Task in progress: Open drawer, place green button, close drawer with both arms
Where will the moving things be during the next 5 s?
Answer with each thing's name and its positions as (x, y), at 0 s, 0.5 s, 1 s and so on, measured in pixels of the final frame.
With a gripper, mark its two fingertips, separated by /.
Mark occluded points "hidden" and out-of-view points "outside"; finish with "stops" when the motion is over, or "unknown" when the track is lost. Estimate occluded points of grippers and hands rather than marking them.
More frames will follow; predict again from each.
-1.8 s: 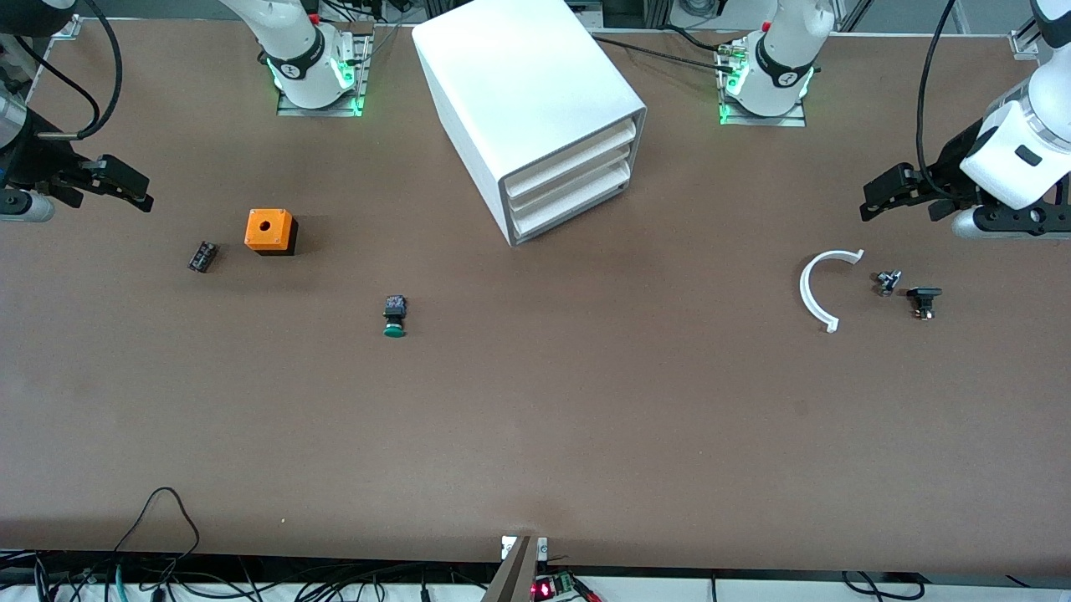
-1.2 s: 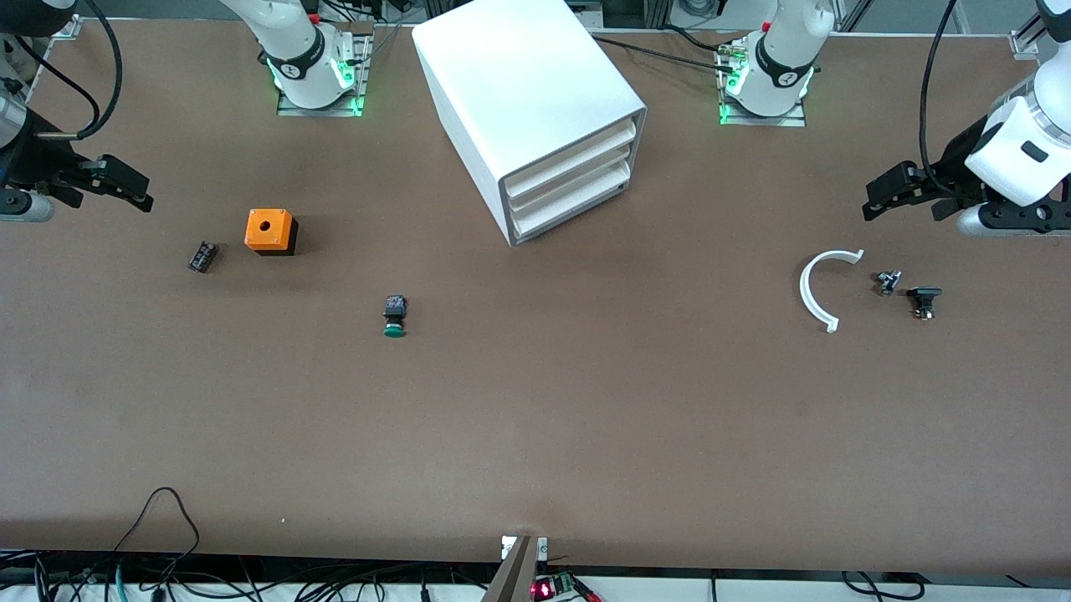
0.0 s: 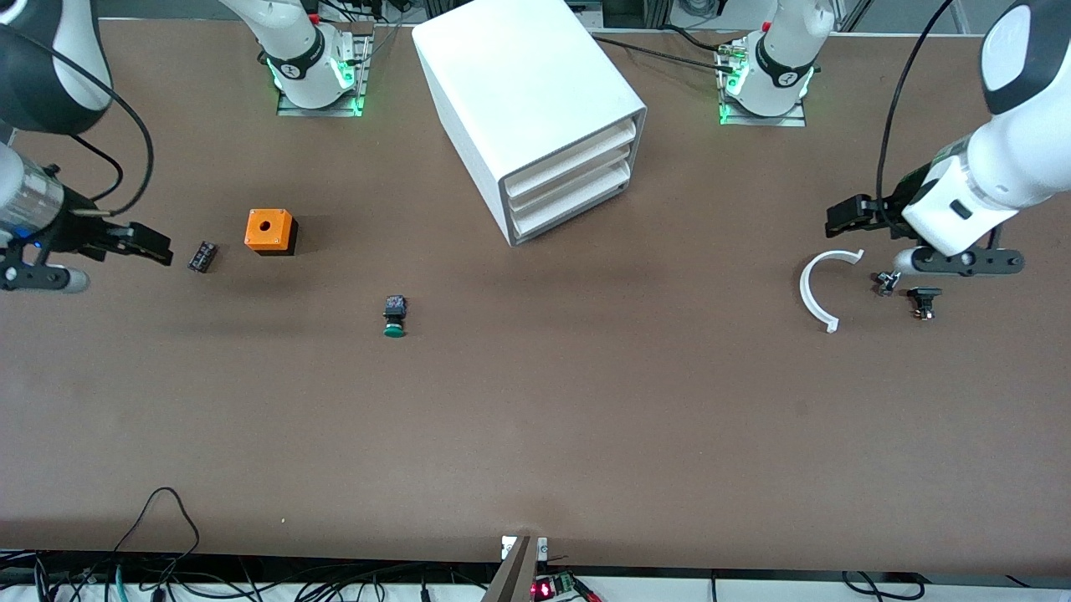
green push button: (395, 316) (395, 316) (395, 316) (395, 316) (395, 316) (395, 316) (395, 316) (395, 316) (396, 320) (397, 334) (398, 354)
white drawer: (542, 172) (542, 172) (542, 172) (542, 172) (542, 172) (542, 172) (562, 194) (580, 216) (591, 231) stops
robot's left gripper: (830, 231)/(889, 232) (736, 241)/(781, 243) (667, 228)/(691, 234) (633, 205)/(639, 223) (602, 184)/(605, 202) (582, 178)/(586, 192) (591, 196)/(591, 198) (626, 241)/(627, 243) (642, 260)/(650, 277) (737, 308)/(761, 338) (794, 298)/(833, 338)
robot's right gripper: (104, 254)/(165, 258) (151, 276)/(207, 279) (222, 317)/(272, 317) (271, 332)/(319, 331) (315, 335)/(362, 335) (348, 326)/(393, 326) (364, 318)/(407, 318) (372, 315)/(411, 314) (385, 318)/(404, 317) (388, 334)/(407, 333) (383, 359)/(405, 352)

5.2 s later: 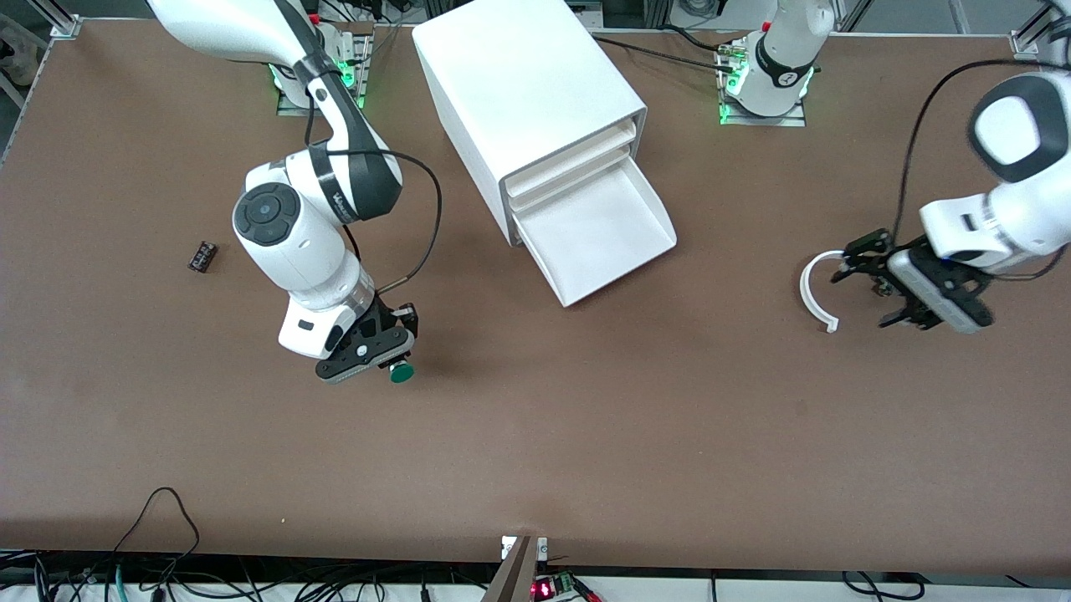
green push button: (398, 361) (458, 326) hidden hidden (597, 234) (595, 233) (595, 230) (596, 228) (596, 226) (594, 223) (588, 216)
robot's left gripper: (839, 280)/(883, 320) (916, 236)/(980, 262) (919, 219)/(986, 228) (918, 219)/(985, 224) (918, 219)/(985, 224) (919, 219)/(986, 224) (918, 219)/(985, 224) (915, 225)/(982, 231) (858, 283)/(919, 288) (729, 325)/(778, 319) (639, 322)/(678, 305)
robot's right gripper: (382, 363)/(404, 353) (451, 333)/(466, 313) (522, 300)/(528, 277) (582, 260)/(579, 239) (591, 254)/(586, 235) (590, 248)/(584, 230) (589, 243)/(583, 225) (600, 245)/(589, 207) (585, 273)/(581, 228) (460, 342)/(495, 294) (379, 347)/(439, 332)

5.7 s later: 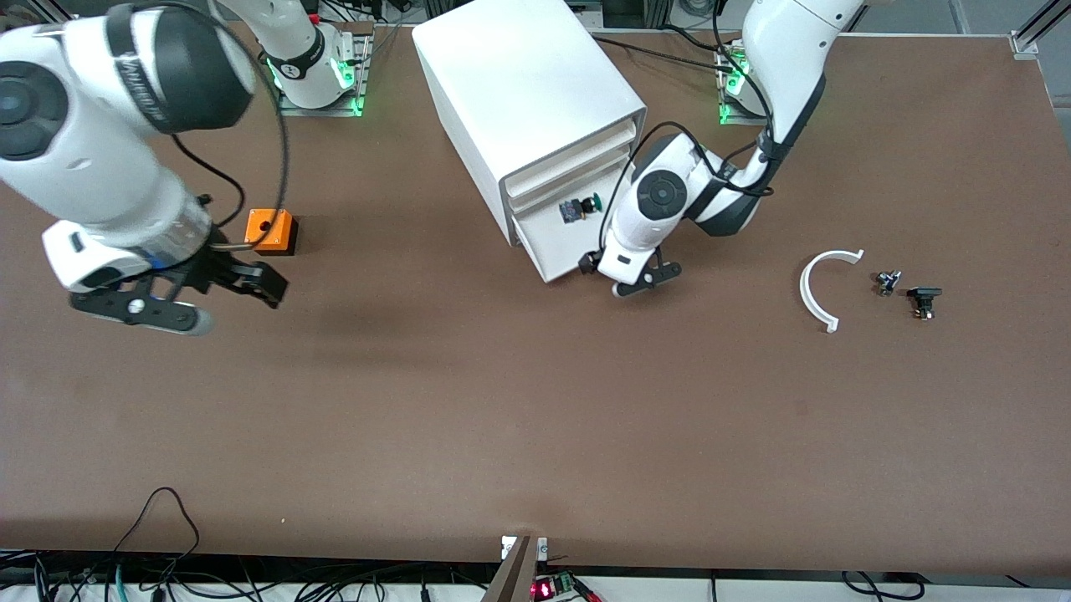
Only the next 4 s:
white drawer: (571, 207) (554, 187) (542, 172) stops
robot's left gripper: (591, 269)/(630, 254) (571, 229)/(610, 219) (566, 218)/(606, 209) (595, 254)/(636, 240) (708, 296)/(756, 283) (845, 257)/(906, 254) (891, 225)/(957, 227) (881, 224)/(948, 228) (873, 223)/(940, 228)
robot's right gripper: (212, 289)/(276, 303) (138, 262)/(204, 272) (94, 256)/(159, 257) (107, 251)/(174, 250) (86, 217)/(152, 218) (87, 208)/(151, 212) (85, 206)/(149, 210) (85, 198)/(149, 202) (84, 192)/(148, 196)

